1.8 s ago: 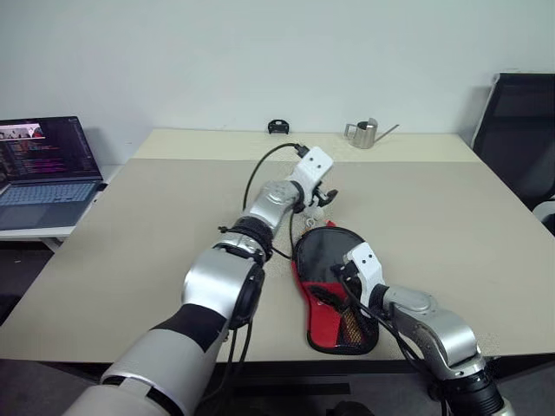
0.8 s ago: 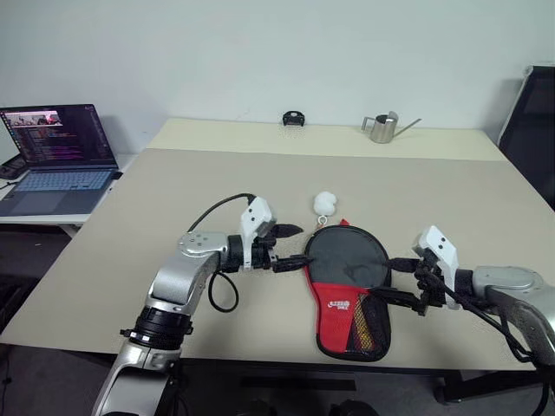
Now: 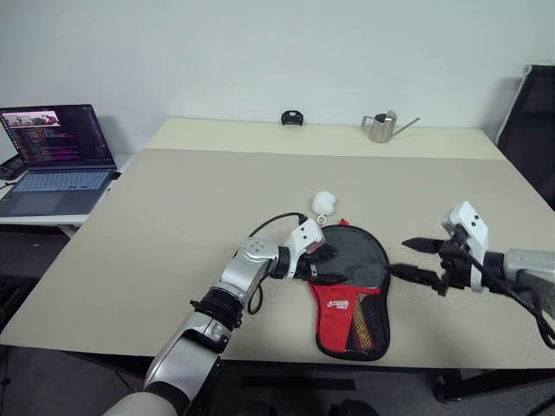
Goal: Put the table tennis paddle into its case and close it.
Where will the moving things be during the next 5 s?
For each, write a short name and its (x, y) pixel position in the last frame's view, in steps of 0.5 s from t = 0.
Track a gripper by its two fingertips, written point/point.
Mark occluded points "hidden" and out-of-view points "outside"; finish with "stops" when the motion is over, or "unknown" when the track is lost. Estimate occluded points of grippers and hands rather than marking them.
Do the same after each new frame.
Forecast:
white plush zipper charm: (324, 204) (324, 204) (323, 203) (318, 203) (317, 201) (316, 201) (317, 201) (313, 202) (301, 204) (291, 207) (298, 208)
right gripper: (386, 268)/(401, 243) (330, 203)/(351, 192) (310, 203)/(330, 196) (307, 214)/(326, 200) (305, 216)/(326, 202) (323, 213)/(342, 200) (326, 208)/(341, 198) (314, 207)/(327, 198) (297, 212)/(309, 200) (288, 214)/(300, 202) (294, 216)/(307, 203)

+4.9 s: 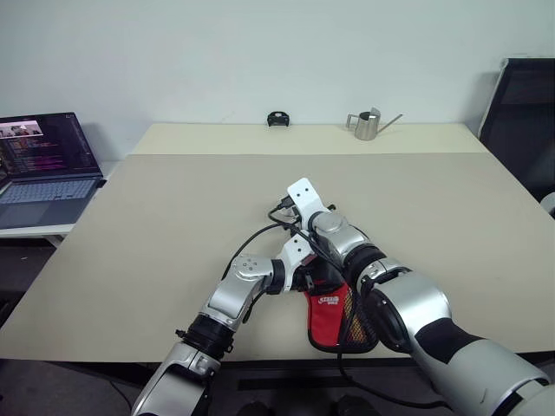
white plush zipper charm: (294, 209) (316, 207) (337, 205) (353, 204) (368, 202) (369, 202) (369, 203) (368, 203) (365, 204) (363, 206) (366, 209)
right gripper: (290, 216)/(303, 204) (310, 214)/(323, 202) (330, 213)/(343, 201) (346, 210)/(360, 199) (364, 210)/(380, 199) (372, 206)/(388, 198) (374, 201)/(389, 196) (361, 202)/(377, 196) (350, 206)/(368, 198) (351, 211)/(367, 202) (359, 213)/(375, 204)

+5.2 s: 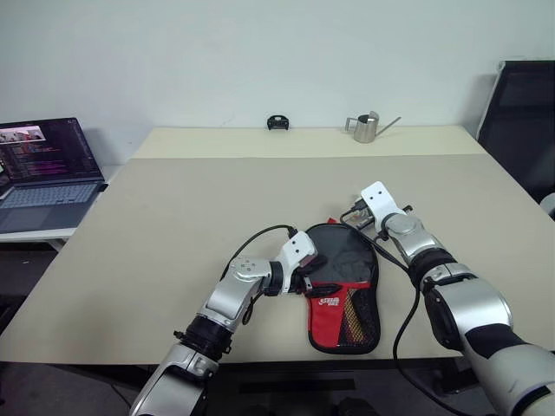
red and black paddle case: (339, 287) (341, 288) (341, 288) (342, 288) (343, 288) (343, 288) (343, 288) (347, 289) (350, 290) stops
white plush zipper charm: (368, 210) (371, 223) (374, 224) (375, 224) (376, 224) (378, 225) (392, 232) (410, 248) (434, 284) (428, 371) (409, 384)
left gripper: (343, 287)/(329, 259) (343, 287)/(330, 259) (344, 287)/(330, 259) (345, 286)/(332, 258) (346, 286)/(332, 257) (346, 286)/(333, 257) (347, 285)/(334, 256) (351, 285)/(338, 256) (353, 285)/(341, 257) stops
right gripper: (363, 214)/(381, 205) (372, 233)/(389, 220) (390, 242)/(406, 228) (376, 218)/(394, 211) (357, 217)/(377, 212) (359, 222)/(377, 216) (374, 227)/(392, 222) (391, 243)/(408, 238) (411, 280)/(428, 272) (406, 377)/(423, 360) (389, 387)/(398, 369)

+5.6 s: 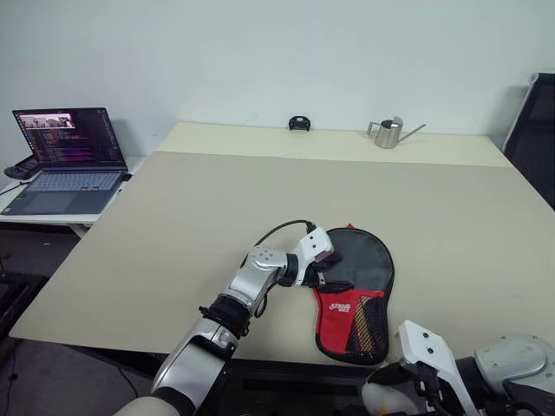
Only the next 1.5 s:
left gripper: (356, 286)/(343, 257) (355, 285)/(343, 257) (339, 280)/(326, 254) (286, 262)/(269, 240)
right gripper: (369, 399)/(367, 380) (367, 365)/(372, 334) (376, 278)/(387, 259) (400, 227)/(415, 215)

